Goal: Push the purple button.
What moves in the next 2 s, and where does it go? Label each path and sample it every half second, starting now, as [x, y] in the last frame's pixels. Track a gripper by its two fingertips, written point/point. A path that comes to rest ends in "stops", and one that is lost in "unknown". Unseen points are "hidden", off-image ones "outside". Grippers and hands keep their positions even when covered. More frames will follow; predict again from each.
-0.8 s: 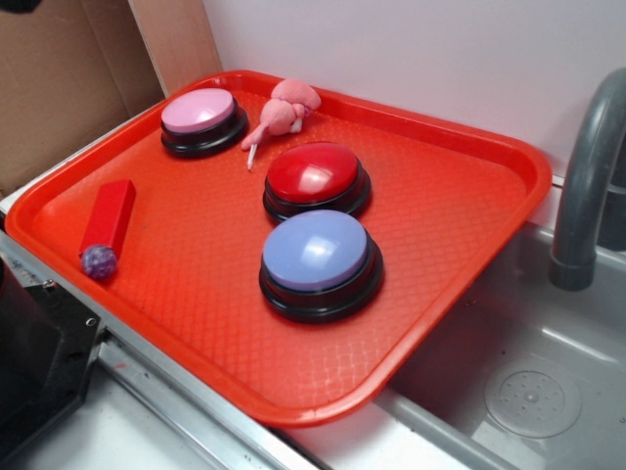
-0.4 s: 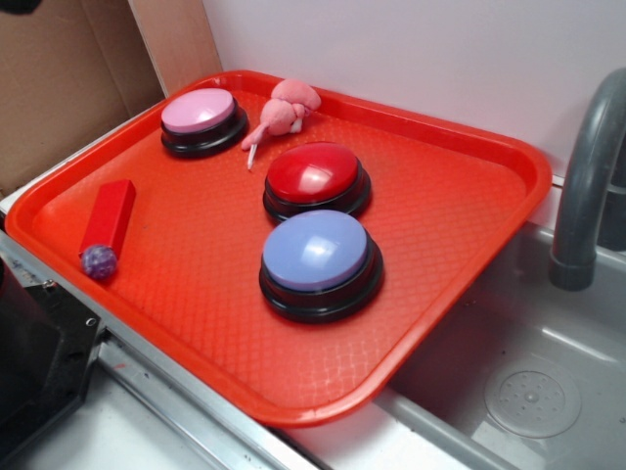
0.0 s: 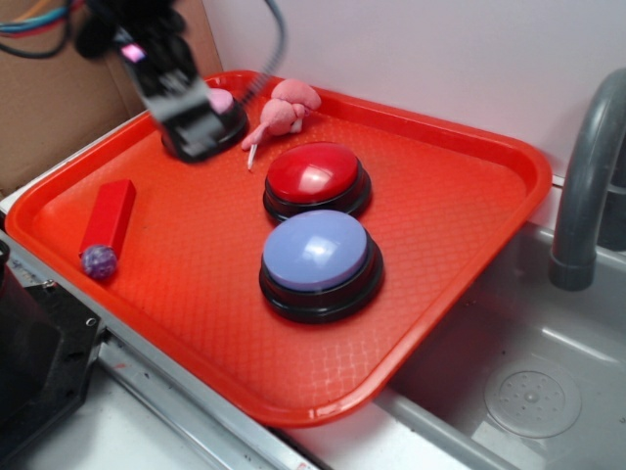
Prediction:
robot's right gripper: [157, 85]/[193, 136] [272, 184]/[298, 249] [323, 225]/[349, 281] [262, 169]/[283, 226] [203, 50]/[230, 100]

